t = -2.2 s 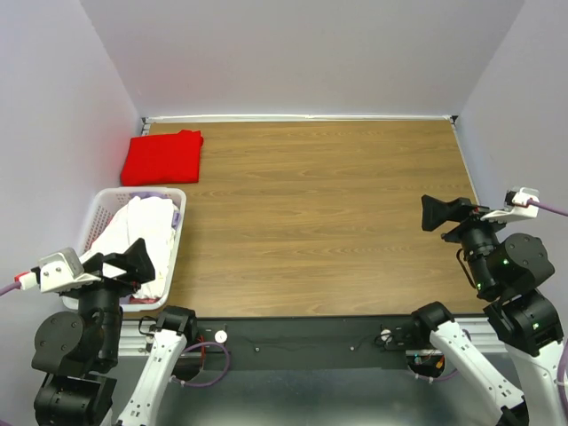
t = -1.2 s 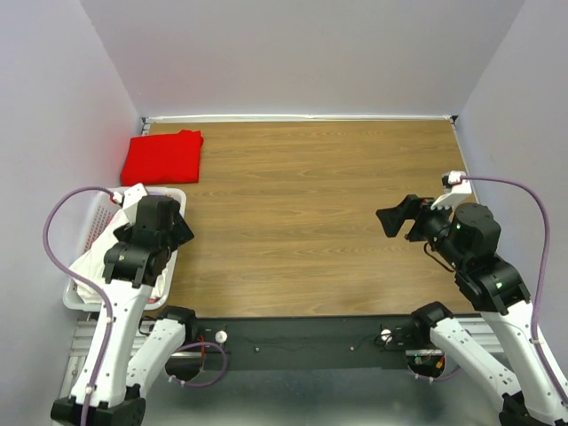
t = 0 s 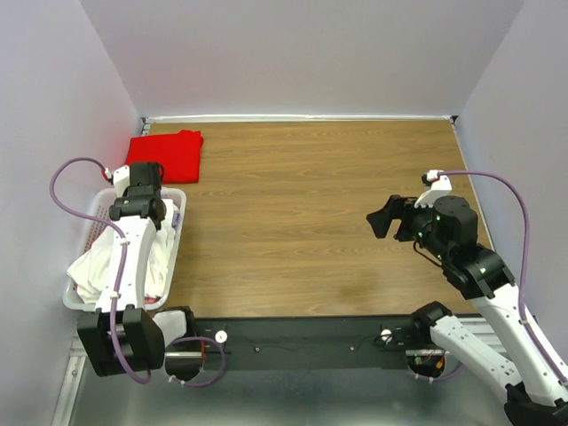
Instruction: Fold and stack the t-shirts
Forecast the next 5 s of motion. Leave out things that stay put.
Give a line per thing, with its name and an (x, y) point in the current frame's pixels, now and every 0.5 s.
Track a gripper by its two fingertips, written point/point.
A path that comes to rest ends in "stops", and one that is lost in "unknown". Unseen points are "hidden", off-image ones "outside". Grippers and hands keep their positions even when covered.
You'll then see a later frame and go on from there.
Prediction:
white t-shirt with black print: (129, 249) (179, 194) (305, 169) (367, 174) (369, 175) (370, 175) (371, 176) (343, 171) (320, 181) (316, 184) (316, 184)
robot's left gripper: (139, 227)/(139, 227) (173, 121)/(173, 121) (316, 95)/(320, 96) (309, 145)/(317, 147) (265, 176)/(292, 181) (239, 194)/(265, 198) (244, 182)/(270, 185) (204, 152)/(233, 147) (205, 188)/(231, 182) (239, 200)/(263, 201) (254, 211)/(273, 214)
robot's right gripper: (370, 215)/(397, 214) (374, 206)/(403, 206) (380, 199)/(410, 200) (386, 194)/(418, 200) (410, 194)/(435, 209) (419, 193)/(435, 205) (420, 196)/(420, 196) (306, 152)/(306, 152) (287, 176)/(301, 175) (365, 181)/(378, 186) (363, 194)/(370, 198)

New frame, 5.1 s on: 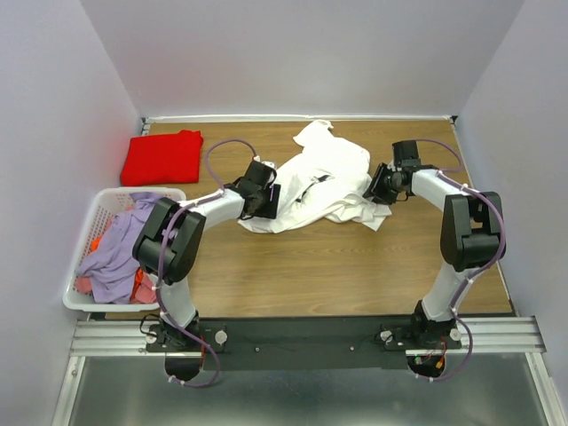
white t-shirt with black print: (316, 184) (316, 184) (316, 181) (315, 180) (313, 181) (312, 186) (311, 197) (321, 196) stops
robot's left gripper: (255, 211)/(273, 214) (246, 207)/(263, 209) (239, 196)/(258, 197) (243, 190)/(261, 190) (247, 182)/(266, 182) (237, 183)/(256, 182) (232, 180)/(253, 178) (245, 199)/(264, 200) (240, 187)/(260, 187) (223, 157)/(244, 156) (244, 177)/(263, 178)
robot's right gripper: (363, 197)/(371, 201) (363, 204)/(370, 209) (361, 198)/(370, 202) (355, 199)/(359, 200) (351, 186)/(351, 186) (273, 237)/(279, 235) (337, 172)/(343, 173) (352, 178)/(357, 181) (379, 174)/(385, 177) (380, 189)/(387, 193) (332, 201)/(338, 201)

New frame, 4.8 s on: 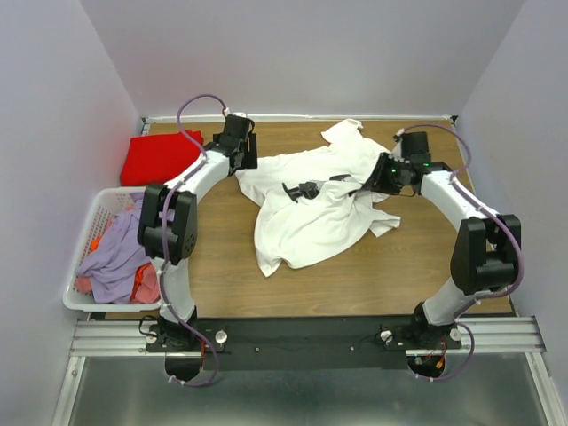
white t-shirt with black print: (319, 195) (319, 195) (319, 195) (318, 192) (318, 192) (319, 192) (319, 192) (320, 189) (321, 183) stops
robot's left gripper: (228, 164)/(249, 164) (265, 196)/(278, 198) (255, 193)/(267, 193) (240, 158)/(257, 158) (237, 178)/(256, 179) (260, 221)/(272, 224) (265, 225)/(273, 226) (272, 227)/(275, 228) (247, 196)/(249, 196) (220, 185)/(241, 184) (207, 188)/(227, 183)
robot's right gripper: (364, 187)/(370, 189) (325, 216)/(330, 216) (332, 223)/(337, 224) (348, 212)/(353, 213) (376, 186)/(382, 188) (332, 212)/(337, 213) (336, 217)/(339, 218) (340, 213)/(344, 215) (335, 212)/(339, 214) (288, 211)/(292, 209) (258, 219)/(261, 218)

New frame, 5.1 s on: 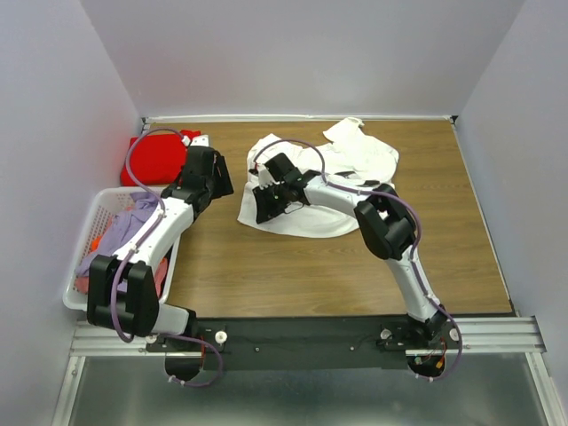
robot's left gripper: (208, 189)/(227, 184) (219, 220)/(239, 214) (239, 239)/(253, 233) (240, 234)/(250, 229) (239, 229)/(246, 226) (241, 227)/(241, 227) (239, 222)/(239, 222) (238, 223)/(238, 223) (237, 227)/(241, 226) (237, 230)/(242, 228) (240, 226)/(240, 226)
robot's right gripper: (258, 222)/(260, 221) (267, 226)/(272, 223) (321, 211)/(346, 206) (343, 213)/(371, 209) (344, 214)/(372, 209) stops

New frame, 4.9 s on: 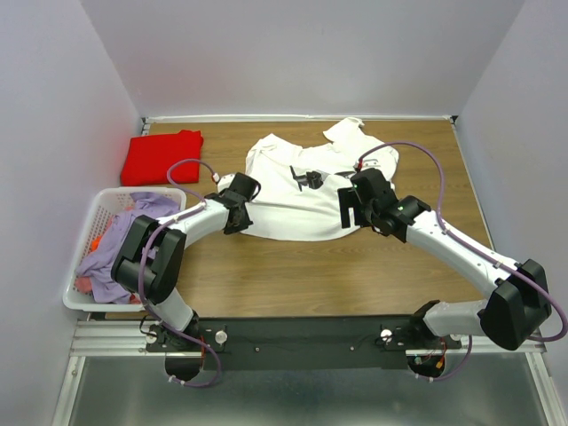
white t-shirt with black print: (319, 184) (319, 184) (319, 184) (319, 182) (318, 179) (316, 178) (314, 161) (313, 155) (309, 186) stops
robot's left gripper: (240, 228)/(240, 228) (241, 222)/(241, 222) (242, 223)/(242, 223) (237, 205)/(237, 205) (229, 194)/(229, 194) (217, 187)/(217, 187) (223, 123)/(223, 123) (207, 143)/(207, 143) (214, 216)/(214, 216) stops
robot's right gripper: (345, 217)/(373, 212) (345, 217)/(373, 212) (346, 218)/(374, 213) (366, 209)/(394, 210) (391, 219)/(409, 234) (379, 220)/(384, 226) (392, 158)/(392, 158) (410, 169)/(411, 169) (388, 213)/(398, 220) (399, 223)/(417, 235) (402, 243)/(419, 254)

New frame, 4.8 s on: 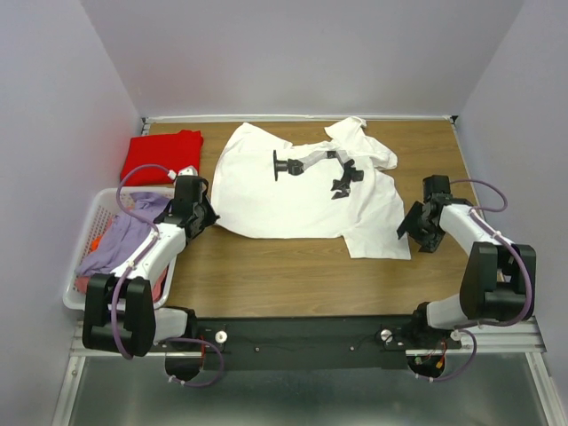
white t-shirt with black print: (309, 189) (309, 189) (309, 189) (311, 178) (316, 143) (325, 99) (326, 147) (325, 182) (325, 217) (325, 221) (324, 223)
robot's left gripper: (213, 215)/(213, 215) (212, 214)/(212, 214) (213, 214)/(213, 214) (212, 210)/(212, 210) (206, 93)/(206, 93) (125, 21)/(125, 21) (108, 28)/(108, 28) (223, 136)/(223, 136) (233, 144)/(233, 144) (228, 144)/(228, 144) (222, 140)/(222, 140)
robot's right gripper: (401, 238)/(419, 249) (399, 248)/(416, 257) (400, 252)/(406, 255) (400, 248)/(400, 248) (437, 115)/(437, 115) (532, 46)/(532, 46) outside (434, 114)/(434, 114) (404, 149)/(404, 149) (409, 147)/(409, 147) (407, 151)/(407, 151)

